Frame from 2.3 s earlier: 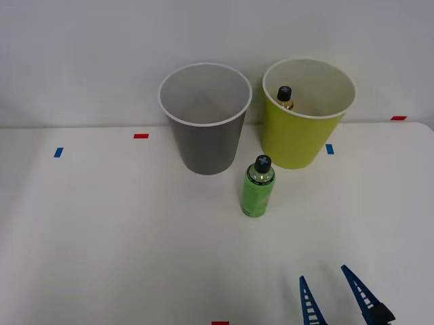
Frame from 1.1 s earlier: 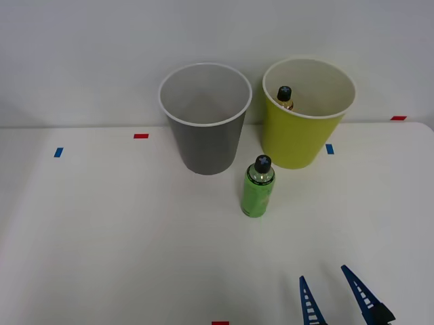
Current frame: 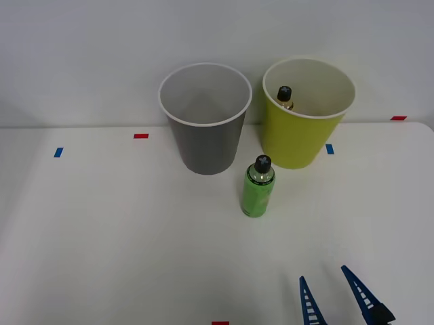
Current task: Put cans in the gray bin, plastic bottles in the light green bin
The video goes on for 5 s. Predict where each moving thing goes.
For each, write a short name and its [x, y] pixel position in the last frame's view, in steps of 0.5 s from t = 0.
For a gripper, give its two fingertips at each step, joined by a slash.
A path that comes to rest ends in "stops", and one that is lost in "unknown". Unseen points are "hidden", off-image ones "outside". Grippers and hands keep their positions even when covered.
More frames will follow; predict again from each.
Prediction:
robot's right gripper: [304, 281]/[342, 272] [305, 280]/[342, 269] [297, 274]/[332, 255] [287, 247]/[332, 230] [271, 233]/[316, 215] [262, 220]/[305, 202] [245, 203]/[286, 187] [238, 191]/[278, 177] [230, 182]/[269, 171] [231, 177]/[270, 165] [234, 176]/[266, 164]

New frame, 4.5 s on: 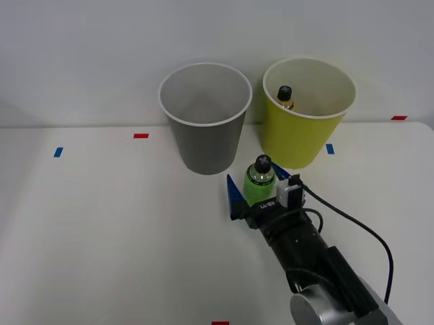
green plastic bottle with black cap: [258, 188] [257, 188] [258, 187] [264, 186] [276, 180] [308, 148] [343, 106] [359, 60] [360, 43] [353, 42] [344, 45]
robot's right gripper: [230, 177]/[270, 165] [233, 176]/[267, 164] [247, 171]/[256, 168] [255, 171]/[263, 168] [261, 166]/[271, 163] [311, 140]/[321, 140] [340, 78]/[349, 79] [357, 30]/[365, 34] [359, 14]/[367, 18] [352, 12]/[360, 15] [345, 19]/[354, 20]

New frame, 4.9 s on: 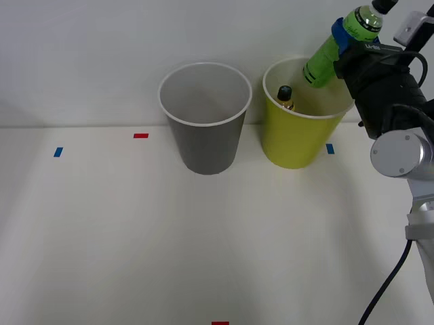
green plastic bottle with black cap: [347, 41] [321, 71] [296, 102] stops
robot's right gripper: [345, 19]/[354, 20] [337, 12]/[365, 20] [339, 7]/[368, 16] [368, 19]/[399, 27] [395, 92]/[430, 99] [363, 166]/[404, 167] [348, 207]/[392, 204] [351, 229]/[395, 226] [349, 262]/[390, 260] [335, 301]/[374, 296] [320, 311]/[359, 302]

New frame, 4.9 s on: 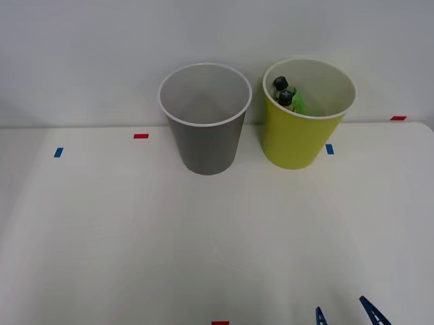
robot's right gripper: [321, 311]/[360, 301] [314, 318]/[351, 306] outside/[361, 321] stops

